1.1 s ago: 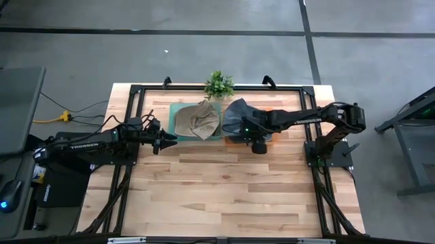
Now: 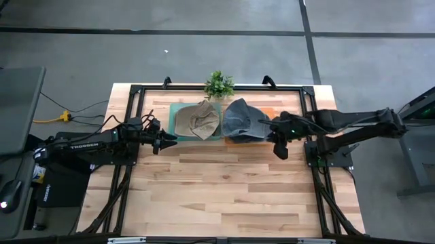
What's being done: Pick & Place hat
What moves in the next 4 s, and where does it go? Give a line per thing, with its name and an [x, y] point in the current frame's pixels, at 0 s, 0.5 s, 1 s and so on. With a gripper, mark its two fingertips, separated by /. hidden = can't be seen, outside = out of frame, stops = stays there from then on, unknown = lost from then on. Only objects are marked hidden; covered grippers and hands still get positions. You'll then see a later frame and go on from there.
robot's right gripper: [266, 140]/[267, 137] [262, 147]/[262, 147] [261, 150]/[261, 150] [263, 142]/[263, 142] [263, 145]/[263, 145] [267, 144]/[267, 144] [270, 143]/[270, 143] [270, 142]/[270, 142] unknown

